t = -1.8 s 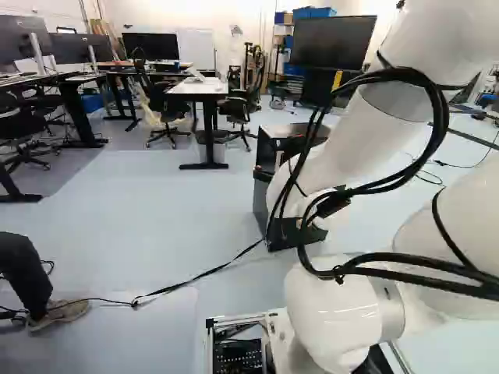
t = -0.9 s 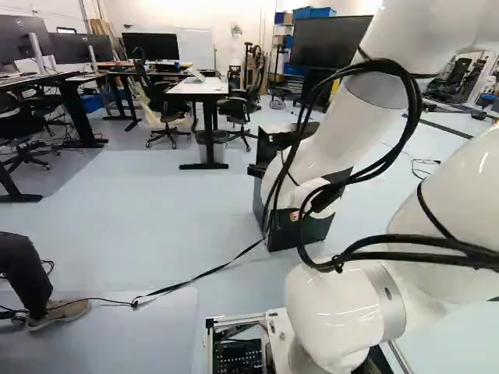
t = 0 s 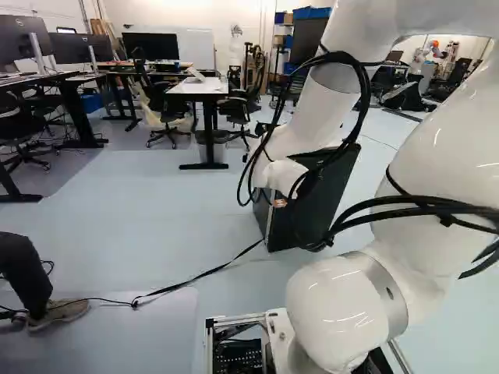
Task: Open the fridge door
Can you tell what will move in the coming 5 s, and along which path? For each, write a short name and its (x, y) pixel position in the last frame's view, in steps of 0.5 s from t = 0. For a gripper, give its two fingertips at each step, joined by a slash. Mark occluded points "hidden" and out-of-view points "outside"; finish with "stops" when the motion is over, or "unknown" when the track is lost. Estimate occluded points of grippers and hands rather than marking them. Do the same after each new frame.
black gripper with orange fingertips: (271, 150)/(301, 168) (267, 145)/(290, 168) (261, 145)/(279, 171) (262, 149)/(279, 176) (262, 153)/(278, 180) (263, 156)/(278, 184) (266, 157)/(282, 182) (269, 157)/(286, 181) (271, 157)/(288, 178) stops

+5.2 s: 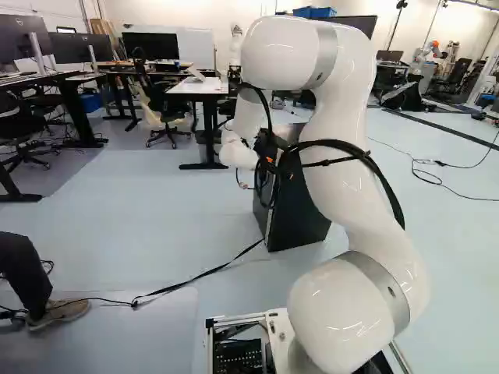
black mini fridge door: (309, 196) (309, 196) (309, 196) (309, 196) (313, 200) (322, 207) (331, 212) (339, 215) stops
black power cord: (150, 295) (150, 295) (150, 295) (150, 295) (151, 294) (156, 292) (164, 293) (173, 296) (177, 297) stops
black gripper with orange fingertips: (271, 161)/(292, 177) (274, 160)/(295, 177) (278, 161)/(297, 177) (281, 161)/(300, 178) (292, 165)/(311, 185) (308, 179)/(323, 202) (323, 194)/(331, 219) (334, 207)/(337, 232) (337, 210)/(342, 236) (336, 207)/(347, 233) (336, 200)/(348, 226)

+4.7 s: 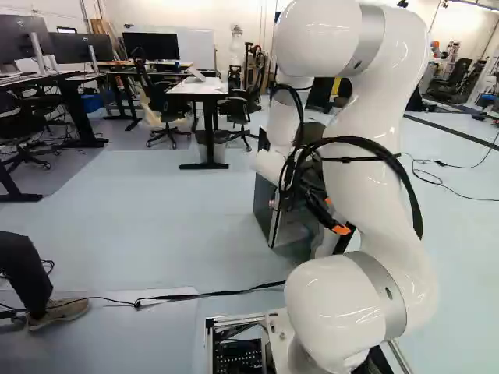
black mini fridge door: (342, 217) (342, 217) (342, 217) (342, 217) (347, 217) (354, 218) (363, 219) (373, 218) (376, 217) (369, 218) (362, 219)
black power cord: (178, 297) (178, 297) (178, 297) (178, 297) (181, 299) (185, 302) (191, 305) (198, 309) (200, 318) (196, 318) (191, 317)
black gripper with orange fingertips: (335, 206)/(349, 231) (336, 196)/(347, 222) (336, 186)/(346, 212) (340, 176)/(347, 203) (356, 173)/(362, 199) (372, 171)/(376, 196) (386, 171)/(390, 195) (395, 171)/(400, 195) (398, 171)/(402, 195) (387, 172)/(391, 196) (376, 173)/(381, 198)

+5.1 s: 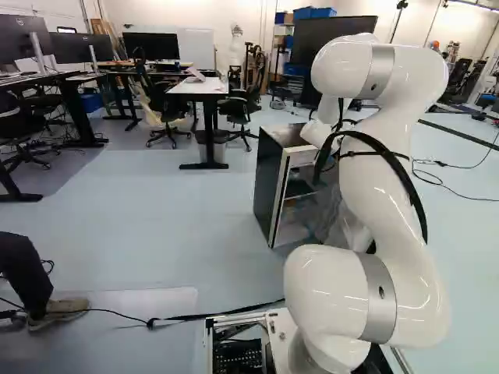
black mini fridge door: (362, 219) (360, 219) (361, 219) (366, 219) (374, 217) (380, 216) stops
black power cord: (191, 317) (190, 317) (190, 317) (193, 316) (200, 315) (212, 312) (224, 309) (228, 311) (228, 314) (220, 314) (212, 313)
black gripper with orange fingertips: (376, 173)/(381, 198) (376, 173)/(381, 198) (379, 172)/(384, 197) (388, 171)/(393, 195) (397, 172)/(400, 195) (404, 174)/(405, 196) (410, 176)/(408, 197) (411, 176)/(409, 198) (409, 175)/(408, 199) (403, 175)/(404, 200) (398, 175)/(401, 201)

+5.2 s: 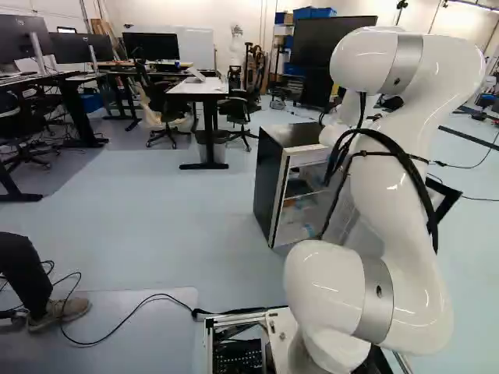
black gripper with orange fingertips: (395, 175)/(398, 203) (389, 177)/(394, 206) (384, 179)/(389, 209) (383, 179)/(388, 209) (380, 178)/(387, 209) (374, 175)/(383, 206) (359, 167)/(374, 196) (332, 157)/(355, 182) (307, 158)/(340, 173) (293, 166)/(333, 173) (288, 174)/(331, 176)

